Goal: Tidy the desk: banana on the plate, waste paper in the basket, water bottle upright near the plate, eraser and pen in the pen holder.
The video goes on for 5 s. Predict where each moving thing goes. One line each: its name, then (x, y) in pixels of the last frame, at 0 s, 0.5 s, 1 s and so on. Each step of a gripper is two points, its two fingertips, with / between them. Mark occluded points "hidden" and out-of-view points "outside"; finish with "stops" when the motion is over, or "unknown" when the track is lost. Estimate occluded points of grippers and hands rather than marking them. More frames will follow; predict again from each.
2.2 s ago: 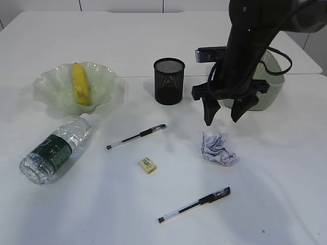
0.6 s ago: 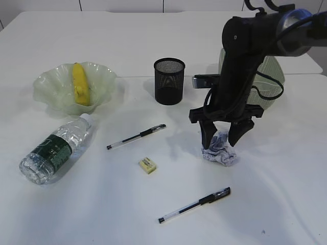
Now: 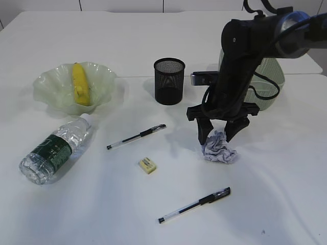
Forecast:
crumpled waste paper: (219, 148) (220, 147) (227, 148) (225, 134) (218, 113) (214, 75) (230, 32) (250, 27) (247, 48) (235, 73) (235, 72)
robot's right gripper: (202, 142)/(224, 140) (205, 142)/(222, 140) (220, 142)/(223, 141) (226, 142)/(227, 142) (211, 107)/(212, 107) (207, 68)/(208, 68) (226, 26)/(227, 25) (259, 9)/(260, 9) (245, 28)/(254, 28) (249, 32)/(268, 32) (245, 48)/(264, 50)

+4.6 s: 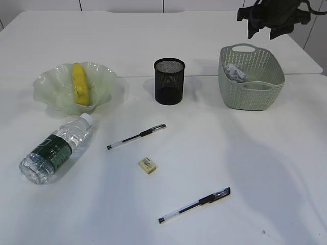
robot's left gripper: outside outside outside outside outside outside outside outside outside outside outside/(13, 83)
robot's right gripper: (250, 36)/(270, 37) (245, 50)/(264, 53) (246, 54)/(266, 57) (249, 51)/(269, 53) (259, 27)/(280, 29) outside outside outside outside outside outside

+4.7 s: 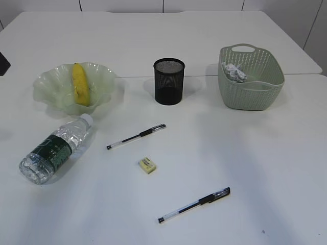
clear water bottle with green label: (56, 150) (56, 150) (56, 150) (56, 150) (56, 150) (56, 150) (58, 150) (61, 150) (63, 150) (64, 151) (66, 152)
robot's left gripper: outside/(1, 69) (3, 88)/(24, 93) (32, 112)/(53, 119) (46, 112)/(66, 118) (55, 122)/(73, 129) (53, 126)/(72, 133) (55, 136)/(73, 143) (60, 136)/(77, 143) (61, 138)/(79, 145) (65, 141)/(82, 146) (65, 142)/(79, 146)

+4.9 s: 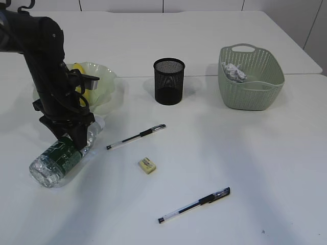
clear water bottle with green label: (66, 152) (66, 152) (66, 152) (68, 150) (71, 147) (73, 138) (76, 118) (75, 92) (61, 54) (47, 23) hidden
robot's left gripper: (65, 142)/(79, 146) (66, 142)/(79, 146) (66, 141)/(79, 145) (68, 139)/(81, 143) (71, 137)/(84, 141) (75, 128)/(88, 132) (78, 112)/(91, 115) (72, 81)/(86, 83) (56, 37)/(72, 40) outside outside

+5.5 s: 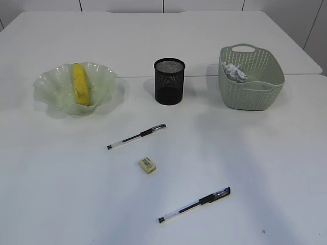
clear water bottle with green label: hidden hidden hidden hidden hidden hidden hidden (1, 64) (4, 78) (11, 92) (19, 113)
robot's left gripper: outside outside outside outside outside outside outside outside outside outside/(12, 89) (5, 113)/(24, 112)

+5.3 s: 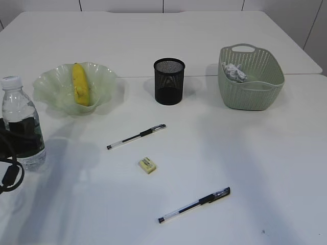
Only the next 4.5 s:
clear water bottle with green label: (23, 125) (26, 124) (30, 119) (30, 119) (30, 119) (30, 119) (32, 119) (40, 117) (42, 116) (42, 115)
robot's left gripper: (10, 123)/(28, 122) (13, 124)/(32, 123) (17, 127)/(35, 126) (18, 127)/(35, 126) (18, 127)/(35, 126) (18, 127)/(35, 126) (21, 127)/(39, 126) (30, 129)/(47, 129) (31, 129)/(48, 129) (35, 160)/(53, 160)

